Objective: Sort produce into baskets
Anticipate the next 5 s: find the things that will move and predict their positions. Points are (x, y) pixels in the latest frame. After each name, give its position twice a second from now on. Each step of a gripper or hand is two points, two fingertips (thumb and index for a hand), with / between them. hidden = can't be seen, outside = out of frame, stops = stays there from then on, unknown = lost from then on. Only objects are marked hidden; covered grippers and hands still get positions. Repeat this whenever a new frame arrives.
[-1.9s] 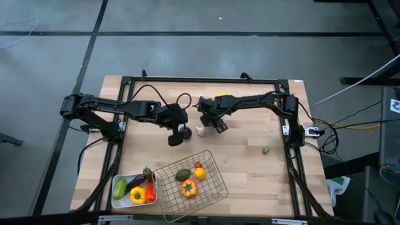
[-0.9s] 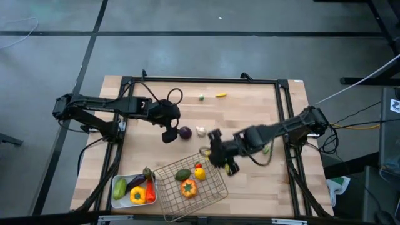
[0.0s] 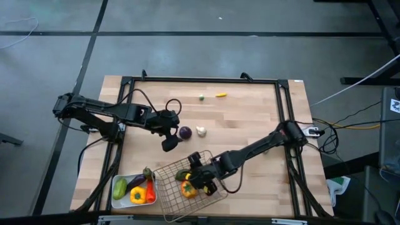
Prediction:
robot's left gripper: (179, 128)/(183, 141) (179, 128)/(183, 141) (179, 128)/(183, 141) (179, 128)/(183, 141) (179, 128)/(183, 140) (179, 126)/(183, 139) (179, 126)/(183, 139) (179, 126)/(183, 139) (179, 126)/(183, 139) (179, 126)/(183, 139) (187, 124)/(190, 138)
robot's right gripper: (193, 180)/(189, 171) (192, 180)/(187, 171) (195, 179)/(188, 163) (223, 163)/(215, 147) (250, 151)/(247, 134) (268, 152)/(266, 136) (269, 154)/(266, 139) (268, 153)/(265, 143) (264, 156)/(263, 150) (264, 156)/(263, 151) (251, 155)/(250, 150)

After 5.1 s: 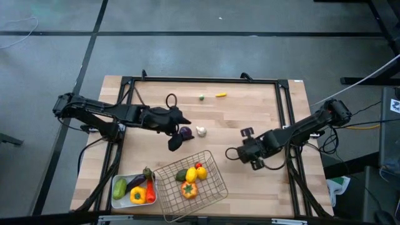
small green vegetable: hidden hidden (208, 151) (207, 150) (208, 147) (207, 144) (206, 138) stops
robot's left gripper: (192, 124)/(194, 138) (200, 127)/(198, 145) (200, 131)/(196, 151) (205, 128)/(202, 149) (202, 128)/(200, 151) (210, 132)/(209, 153) (213, 126)/(213, 146) (213, 126)/(213, 144) (213, 130)/(213, 141) (213, 133)/(213, 138) (213, 137)/(213, 137)
robot's right gripper: (245, 152)/(243, 148) (214, 146)/(213, 140) (208, 158)/(207, 152) (207, 155)/(206, 148) (208, 153)/(208, 146) (206, 138)/(206, 130) stops

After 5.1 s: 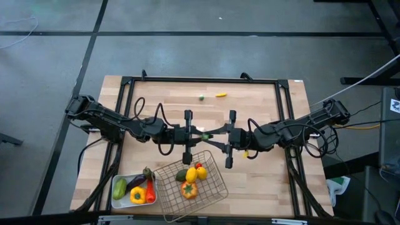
small green vegetable: (205, 137) (205, 138) (205, 137) (205, 142) (190, 153) (161, 168) (149, 178) (151, 183) (152, 185) (152, 185) hidden
robot's left gripper: (212, 137)/(212, 137) (212, 137)/(212, 137) (212, 137)/(212, 137) (213, 138)/(213, 138) (199, 158)/(199, 158) (154, 177)/(154, 177) (135, 192)/(135, 192) (137, 192)/(138, 194) (138, 189)/(142, 194) (143, 186)/(146, 190) (146, 184)/(148, 188)
robot's right gripper: (204, 139)/(204, 132) (203, 143)/(204, 136) (203, 144)/(204, 131) (205, 137)/(209, 121) (213, 118)/(218, 104) (215, 114)/(219, 102) (213, 108)/(218, 97) (212, 110)/(216, 99) (212, 110)/(216, 99) (211, 117)/(213, 106) (204, 129)/(204, 119)

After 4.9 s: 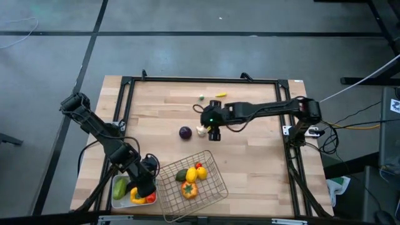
robot's left gripper: (145, 184)/(147, 189) (147, 182)/(150, 187) (148, 182)/(150, 186) (149, 181)/(151, 185) (150, 180)/(152, 184) (150, 179)/(153, 184) (150, 179)/(153, 184) (151, 179)/(154, 183) (155, 176)/(157, 180) stops
robot's right gripper: (205, 127)/(206, 117) (202, 132)/(202, 122) (201, 134)/(201, 124) (195, 131)/(197, 122) (191, 127)/(194, 118) (192, 128)/(195, 120) (195, 130)/(198, 121) (199, 130)/(201, 123) (197, 133)/(199, 127) (190, 129)/(192, 122) (187, 148)/(186, 140)

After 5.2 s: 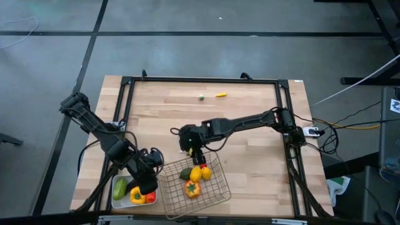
white garlic bulb: hidden hidden hidden (173, 149) (173, 149) (173, 149) (173, 149) (173, 149) (171, 150) (162, 159) (146, 183)
robot's left gripper: (156, 175)/(157, 180) (169, 157)/(170, 163) (173, 144)/(175, 150) (173, 145)/(174, 151) (170, 147)/(172, 152) (170, 150)/(171, 151) (170, 150)/(171, 151) (171, 150)/(171, 151) (170, 150)/(171, 151) (157, 162)/(157, 162) (139, 189)/(139, 190)
robot's right gripper: (187, 154)/(185, 146) (185, 155)/(184, 147) (180, 154)/(179, 147) (175, 154)/(173, 146) (172, 153)/(171, 145) (172, 153)/(171, 145) (172, 154)/(171, 146) (172, 154)/(171, 147) (172, 156)/(170, 142) (178, 150)/(176, 136) (181, 145)/(179, 131)

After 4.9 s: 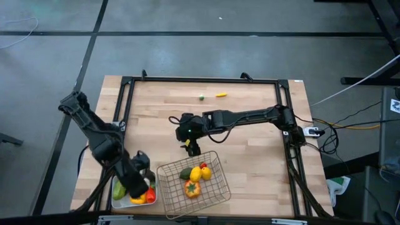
round yellow fruit: (206, 173) (206, 173) (206, 173) (206, 173) (206, 173) (205, 172) (205, 169) (205, 167) (205, 166) stops
small red fruit: (203, 166) (203, 166) (203, 166) (203, 166) (203, 166) (202, 165) (199, 163) (198, 162) stops
human hand: outside outside outside outside outside (240, 221)/(240, 208) (243, 215)/(241, 203) (244, 214)/(242, 201) (245, 213)/(242, 201) (245, 211)/(242, 200) (244, 206)/(241, 198)
robot's left gripper: (139, 185)/(140, 186) (143, 188)/(144, 189) (144, 185)/(148, 189) (145, 183)/(149, 188) (150, 179)/(154, 184) (151, 178)/(155, 183) stops
robot's right gripper: (181, 146)/(179, 132) (181, 145)/(179, 131) (182, 138)/(181, 124) (203, 113)/(202, 100) (217, 104)/(218, 93) (221, 101)/(222, 90) (223, 96)/(224, 87) (224, 94)/(224, 87) (227, 94)/(225, 88) stops

